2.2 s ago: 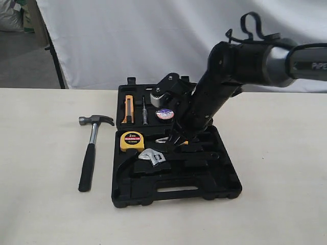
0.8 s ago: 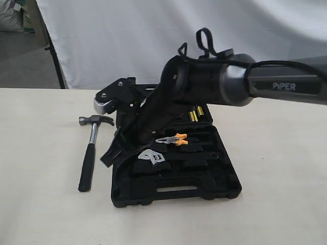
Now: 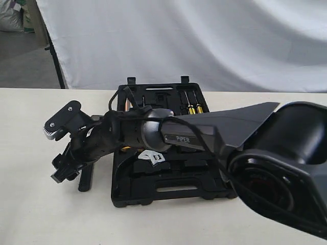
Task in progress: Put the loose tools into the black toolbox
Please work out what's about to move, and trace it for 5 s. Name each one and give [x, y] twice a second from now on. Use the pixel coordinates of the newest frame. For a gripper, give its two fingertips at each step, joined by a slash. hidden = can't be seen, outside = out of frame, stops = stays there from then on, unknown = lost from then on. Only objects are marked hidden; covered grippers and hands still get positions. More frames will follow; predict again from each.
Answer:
claw hammer with black handle: [91, 152] [91, 152] [92, 151] [83, 162] [74, 172] [72, 174] [72, 174] [72, 174] [75, 185] [72, 197] [70, 204]
robot's right gripper: [57, 169]/[82, 143] [70, 145]/[95, 126] [81, 150]/[97, 138] [56, 190]/[56, 189] [54, 171]/[54, 171] [51, 167]/[66, 156] [58, 167]/[75, 153] [58, 177]/[75, 163] [68, 193]/[77, 187] [61, 207]/[72, 201] [46, 218]/[74, 202]

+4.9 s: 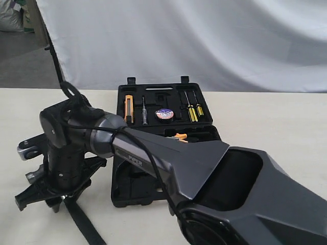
claw hammer with black handle: [70, 204] [70, 204] [69, 204] [68, 201] [67, 200] [76, 194] [98, 172] [143, 159] [171, 174] [181, 178] [181, 181]
robot's right gripper: [56, 213]/[74, 202] [42, 221]/[75, 200] [48, 196]/[80, 179] [45, 180]/[72, 161] [45, 174]/[70, 157] [50, 187]/[76, 168] [57, 185]/[82, 163] [119, 149]/[137, 128] [148, 189]/[155, 164] [139, 174]/[144, 148] [139, 182]/[140, 156]

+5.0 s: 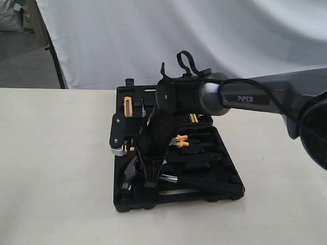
claw hammer with black handle: [181, 181] [182, 186] [182, 188] [183, 190] [183, 191] [183, 190] [183, 191] [182, 192] [182, 194] [182, 194] [182, 198]
black plastic toolbox: [173, 150] [173, 156] [172, 158] [172, 160] [173, 162] [173, 165] [174, 167] stops
robot's right gripper: [139, 182]/[140, 156] [137, 190]/[136, 157] [134, 155]/[143, 113] [155, 211]/[162, 172] [155, 194]/[155, 187] [159, 199]/[158, 192] [161, 204]/[158, 192] [133, 190]/[132, 168] [138, 219]/[138, 219] [166, 162]/[166, 162] [197, 195]/[197, 195]

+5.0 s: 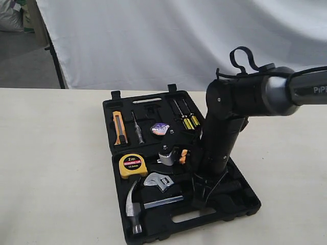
claw hammer with black handle: [182, 198] [182, 194] [182, 199] [181, 199] [180, 200] [178, 200] [164, 202] [150, 204] [144, 205] stops
black plastic toolbox: [174, 168] [174, 168] [174, 168] [174, 168] [173, 169] [172, 169] [162, 169] [152, 169] [148, 169] stops
robot's right gripper: [197, 195]/[197, 195] [177, 171]/[177, 171] [173, 201]/[173, 201] [175, 198]/[175, 198] [208, 152]/[209, 152] [243, 177]/[243, 177] [222, 195]/[222, 195] [228, 145]/[228, 145] [240, 122]/[240, 122] [265, 183]/[265, 183] [273, 192]/[273, 192]

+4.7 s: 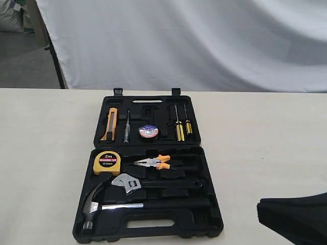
robot's right gripper: [266, 208]/[266, 208] [288, 183]/[288, 183] [295, 179]/[295, 179] [300, 181]/[300, 181] [298, 177]/[299, 177] outside outside outside outside stops

